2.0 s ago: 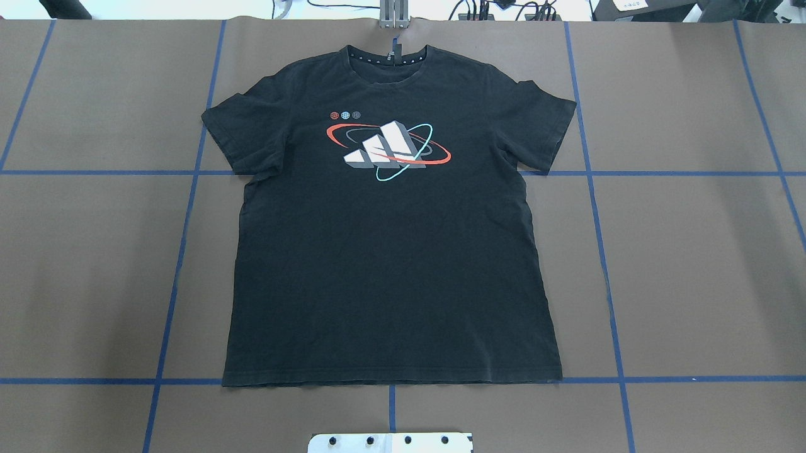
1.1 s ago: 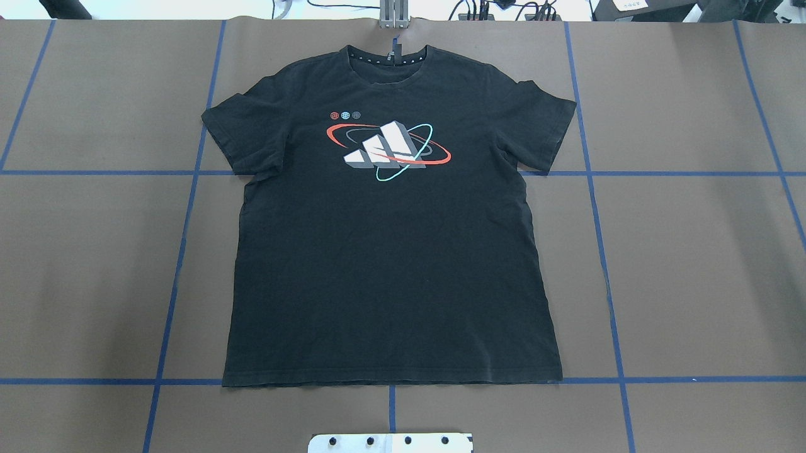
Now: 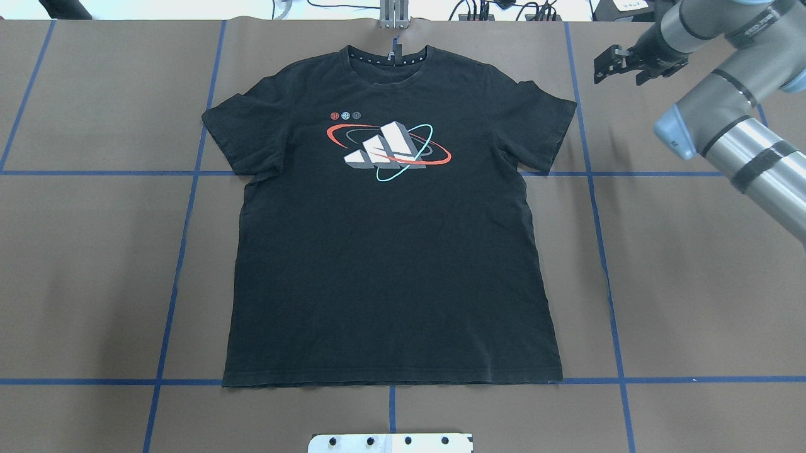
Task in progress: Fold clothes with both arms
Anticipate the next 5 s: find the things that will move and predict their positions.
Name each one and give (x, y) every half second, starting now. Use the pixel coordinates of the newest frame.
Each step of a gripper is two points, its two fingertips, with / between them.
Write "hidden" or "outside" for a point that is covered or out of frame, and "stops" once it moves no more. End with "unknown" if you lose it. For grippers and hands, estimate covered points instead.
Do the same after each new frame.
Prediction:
robot's right gripper: (595, 81)/(633, 82) (562, 82)/(597, 81) (559, 92)/(590, 91) (564, 100)/(587, 99) (564, 102)/(585, 102) (573, 102)/(574, 102) (559, 92)/(560, 92) (502, 88)/(502, 88) (454, 96)/(454, 96) (446, 100)/(447, 100) (430, 96)/(452, 102)

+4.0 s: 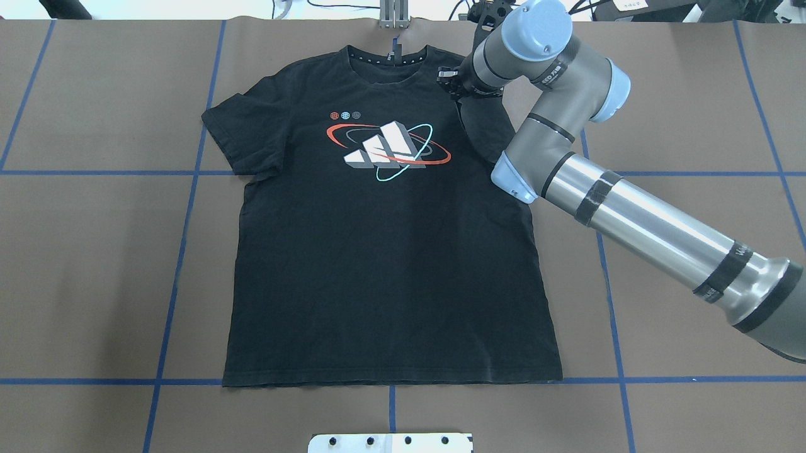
robot's left gripper: outside outside outside/(2, 92) (112, 82)/(148, 91) (164, 90)/(195, 91) (187, 110)/(211, 109) (197, 118)/(216, 118) (200, 119)/(214, 119) (212, 106)/(213, 106) (265, 91)/(265, 91) (320, 95)/(321, 95)
robot's right gripper: (454, 96)/(454, 96) (446, 100)/(447, 100) (430, 96)/(453, 102) (468, 118)/(511, 130) (513, 137)/(557, 149) (519, 139)/(562, 151) stops

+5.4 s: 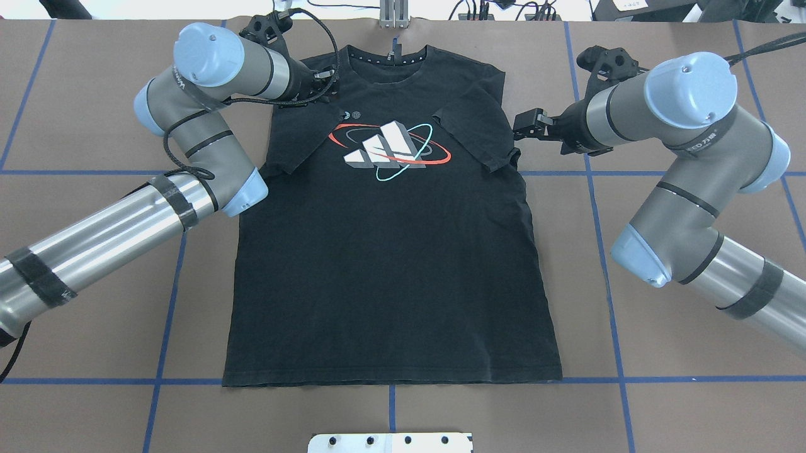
robot's left gripper: (330, 98)/(334, 96) (305, 122)/(340, 106) (300, 130)/(336, 114) (299, 137)/(335, 119) (298, 138)/(333, 120) (296, 139)/(331, 121) (294, 141)/(329, 122) (295, 143)/(329, 121) (279, 192)/(311, 164) (257, 266)/(293, 238) (238, 328)/(276, 302)
robot's right gripper: (517, 137)/(560, 150) (500, 168)/(542, 188) (516, 260)/(559, 287) (526, 324)/(565, 353) (541, 356)/(573, 380) (543, 366)/(574, 387) (547, 370)/(568, 385) (553, 380)/(554, 380) (552, 394)/(552, 394) (558, 397)/(558, 398) (560, 388)/(560, 389)

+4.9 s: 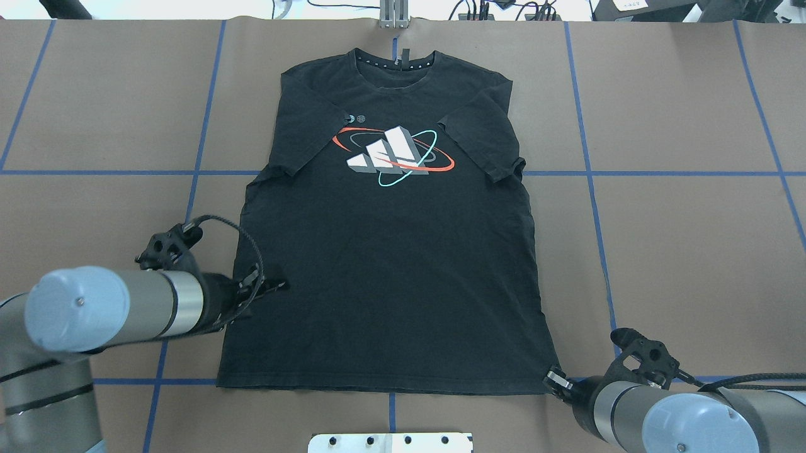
black printed T-shirt: (390, 232) (390, 232) (390, 232) (390, 232) (390, 232) (390, 232) (391, 235) (392, 246) (392, 256) (393, 245) (392, 200)
robot's left gripper: (250, 310)/(285, 284) (216, 371)/(259, 343) (212, 395)/(252, 369) (206, 394)/(239, 373) (210, 391)/(236, 374) (215, 389)/(233, 377) (223, 381)/(224, 381) (218, 392)/(218, 392) (224, 419)/(224, 418) (226, 368)/(226, 368) (204, 246)/(204, 246)
robot's right gripper: (559, 391)/(560, 391) (560, 386)/(560, 386) (558, 385)/(559, 386) (557, 386)/(557, 386) (556, 385)/(557, 386) (556, 385)/(556, 386) (555, 386)/(555, 386) (561, 401)/(561, 401) (578, 421)/(579, 422) (566, 345)/(566, 345) (549, 238)/(549, 238)

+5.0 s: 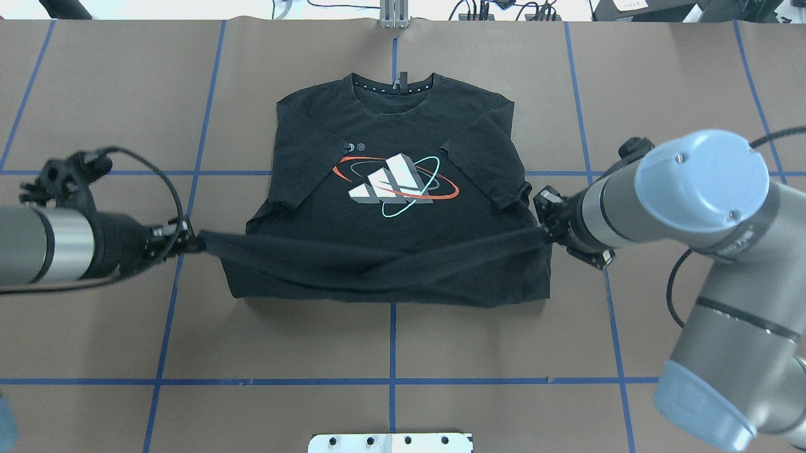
black printed T-shirt: (392, 199) (395, 177) (394, 172) (391, 167) stops
robot's left gripper: (204, 243)/(204, 243) (219, 163)/(219, 163) (231, 131)/(231, 131) (238, 114)/(239, 113) (236, 112)/(236, 112) (238, 109)/(238, 109) (236, 109)/(239, 107) (232, 100)/(245, 92) (233, 93)/(247, 84) (227, 95)/(241, 85) (226, 94)/(240, 84)
robot's right gripper: (550, 236)/(550, 236) (576, 164)/(576, 164) (548, 115)/(548, 115) (530, 99)/(530, 99) (531, 105)/(532, 105) (530, 100)/(531, 100) (522, 94)/(523, 95) (512, 71)/(521, 81) (518, 100)/(544, 139) (516, 182)/(546, 216) (517, 213)/(545, 243)

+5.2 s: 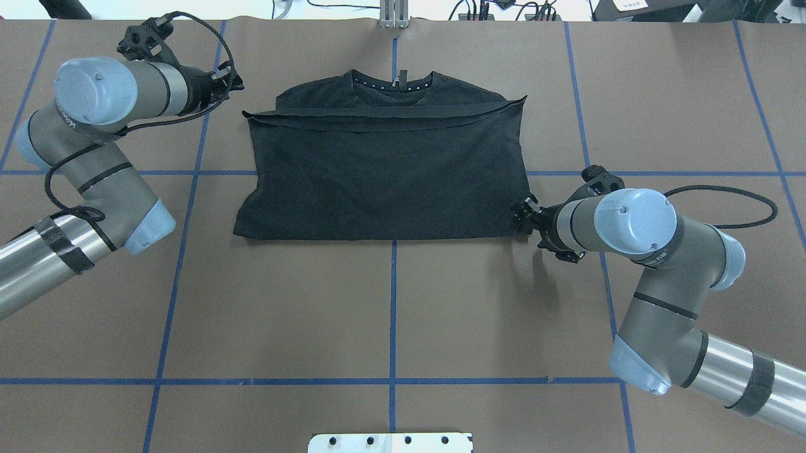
black printed T-shirt: (388, 162) (388, 162) (388, 162) (403, 184) (426, 236) (443, 282) stops
robot's left gripper: (226, 94)/(240, 84) (226, 94)/(240, 84) (226, 94)/(240, 85) (229, 92)/(243, 82) (234, 89)/(249, 79) (247, 99)/(261, 88) (258, 134)/(274, 122) (251, 194)/(273, 178) (259, 240)/(284, 225) (254, 248)/(278, 235) (255, 250)/(279, 237)
robot's right gripper: (517, 217)/(542, 243) (526, 231)/(526, 232) (528, 232)/(528, 232) (545, 257)/(545, 257) (535, 370)/(535, 370) outside (516, 379)/(562, 413) (517, 245)/(554, 282) (528, 202)/(565, 237) (527, 195)/(564, 228) (528, 194)/(564, 228)

